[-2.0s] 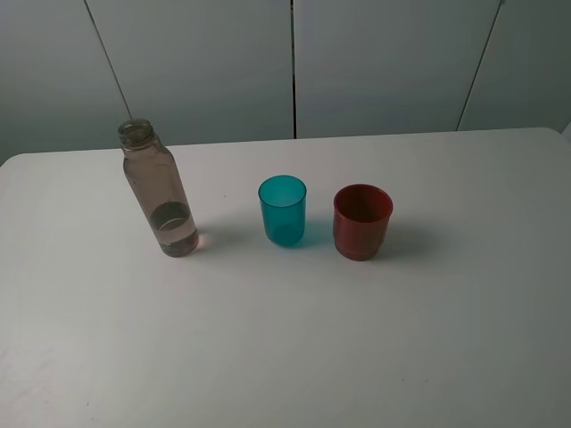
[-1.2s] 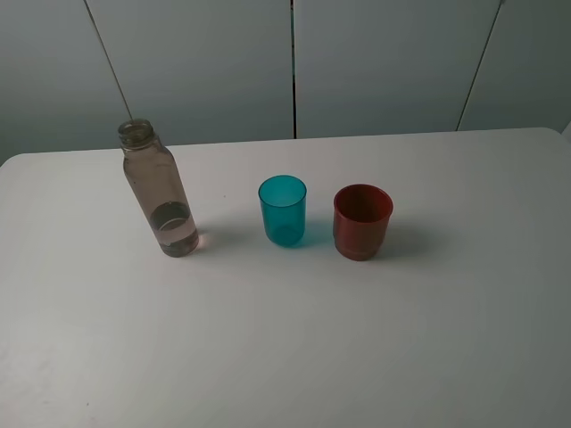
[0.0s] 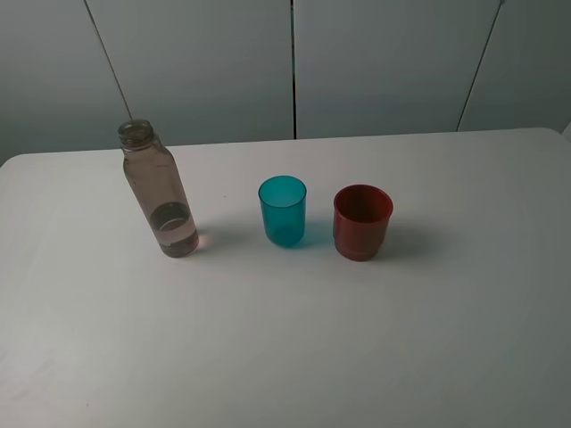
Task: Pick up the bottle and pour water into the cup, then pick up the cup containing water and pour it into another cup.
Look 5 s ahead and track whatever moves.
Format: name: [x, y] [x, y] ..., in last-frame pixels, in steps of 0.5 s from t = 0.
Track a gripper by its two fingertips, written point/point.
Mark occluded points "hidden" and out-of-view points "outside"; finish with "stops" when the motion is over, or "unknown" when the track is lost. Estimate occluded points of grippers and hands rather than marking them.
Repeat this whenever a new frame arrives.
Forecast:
black robot gripper: outside outside [78, 117]/[75, 107] [90, 136]/[88, 126] [96, 164]/[93, 155] [101, 184]/[84, 168] [108, 201]/[70, 177] [113, 217]/[58, 184] [109, 223]/[53, 190] [106, 220]/[48, 188] [123, 219]/[65, 190]

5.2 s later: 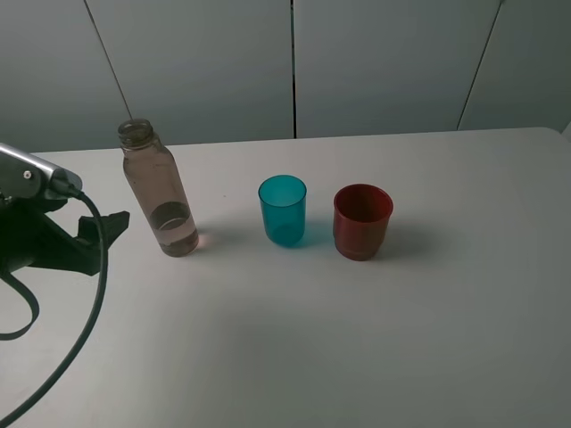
translucent brown bottle: [161, 191] [161, 191] [161, 190] [166, 187] [167, 186] [170, 185] [174, 184] [182, 184] [195, 185] [204, 173] [202, 163]
black robot gripper: [128, 218]/[70, 190] [150, 209]/[93, 183] [166, 203]/[109, 178] [190, 195]/[137, 172] [201, 189]/[148, 168] [204, 190]/[155, 169] [208, 191]/[161, 170] [214, 196]/[172, 170] [223, 205]/[188, 169] [223, 195]/[199, 155] [216, 184]/[202, 142]

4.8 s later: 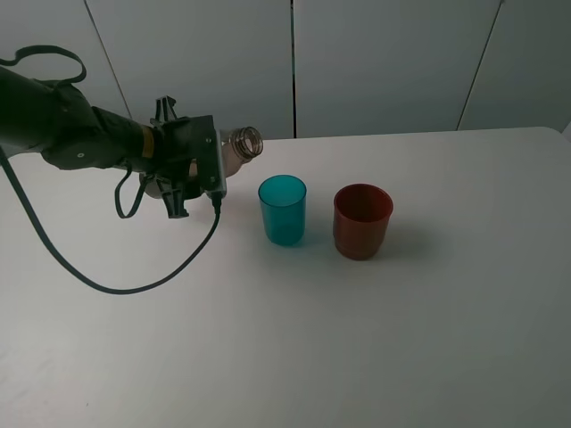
translucent brown bottle: [202, 164] [204, 161] [210, 163] [208, 167] [221, 148] [223, 137] [221, 136] [222, 136] stops
black robot gripper: [217, 185]/[201, 144] [215, 182]/[205, 141] [218, 184]/[214, 144] [214, 187]/[215, 147] [228, 168]/[229, 128] [232, 157]/[234, 116] [228, 156]/[236, 117] [228, 156]/[237, 117] [227, 156]/[238, 118] [226, 156]/[240, 119] [227, 154]/[243, 116]

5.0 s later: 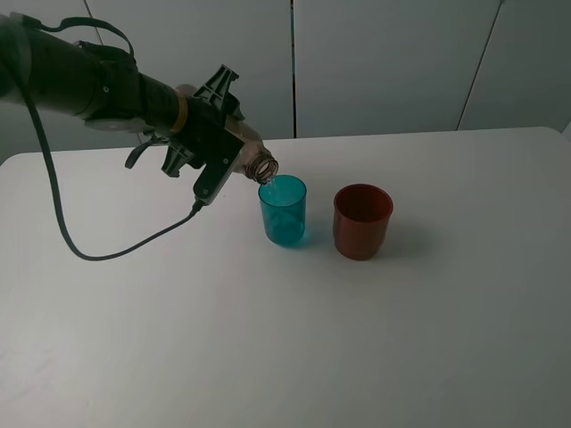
translucent brown bottle: [224, 135] [231, 114] [228, 111] [228, 110] [232, 110] [242, 106] [235, 104] [204, 125] [188, 147] [182, 147] [180, 148]
black robot gripper: [227, 155]/[243, 118] [234, 135]/[250, 97] [230, 131]/[252, 97] [230, 131]/[252, 97] [234, 130]/[255, 96] [248, 129]/[253, 90] [253, 129]/[231, 91] [232, 142]/[202, 117] [218, 158]/[187, 140] [210, 141]/[178, 121] [203, 98]/[168, 69]

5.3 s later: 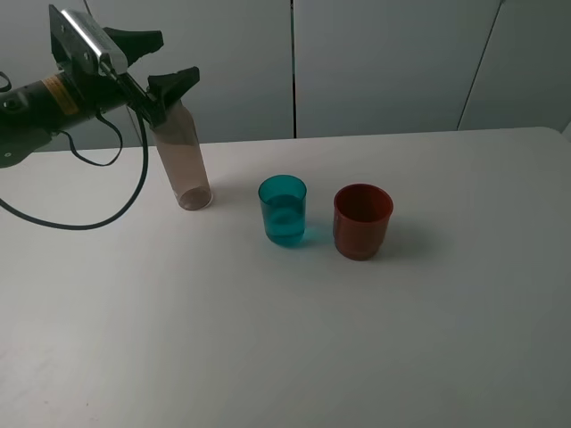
translucent teal cup: [283, 210] [283, 210] [283, 210] [283, 210] [283, 208] [284, 207] [284, 206] [284, 203] [287, 202] [290, 199] [292, 184]
black robot gripper: [199, 74]/[162, 39] [236, 57]/[197, 29] [272, 133]/[236, 106] [272, 198]/[241, 169] [281, 213]/[252, 181] [290, 228]/[264, 193] [298, 227]/[274, 191] [307, 221]/[284, 185] [315, 218]/[293, 185] [317, 216]/[296, 185] [317, 204]/[296, 172]

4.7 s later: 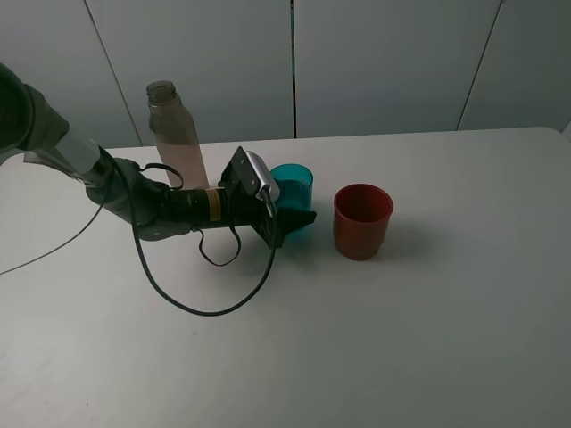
translucent teal cup: [291, 198] [292, 176] [301, 160] [321, 153] [341, 146] [340, 151] [340, 155] [341, 157] [343, 154] [345, 152] [348, 151]
black robot gripper: [317, 215]/[296, 185] [317, 198]/[296, 165] [323, 186]/[303, 149] [336, 181]/[320, 138] [350, 177]/[337, 127] [347, 180]/[339, 129] [345, 184]/[341, 131] [343, 185]/[344, 131] [343, 182]/[348, 129] [343, 179]/[353, 127] [343, 177]/[361, 127]

